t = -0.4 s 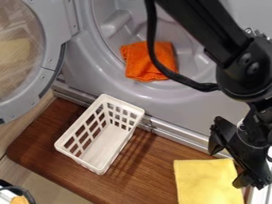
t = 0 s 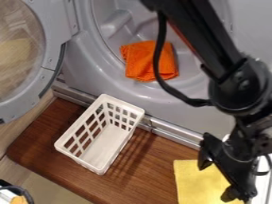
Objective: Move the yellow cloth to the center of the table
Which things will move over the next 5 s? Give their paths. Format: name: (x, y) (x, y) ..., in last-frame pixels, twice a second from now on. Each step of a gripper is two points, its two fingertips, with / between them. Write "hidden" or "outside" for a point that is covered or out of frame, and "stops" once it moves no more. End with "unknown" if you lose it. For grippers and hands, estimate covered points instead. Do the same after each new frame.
yellow cloth: (208, 184) (209, 185) (210, 185) (206, 184) (188, 178) (163, 173) (135, 173) (123, 173) (122, 173) stops
white plastic basket: (100, 133) (100, 133) (100, 133) (100, 133) (100, 133) (97, 133) (84, 133) (77, 132) stops
black robot gripper: (201, 168)/(223, 199) (197, 172)/(219, 201) (193, 177)/(215, 202) (188, 178)/(209, 202) (169, 172)/(191, 195) (145, 168)/(167, 188) (117, 170)/(140, 188) (105, 171)/(127, 187) (104, 171)/(127, 187) (109, 164)/(134, 184) (102, 149)/(128, 169)

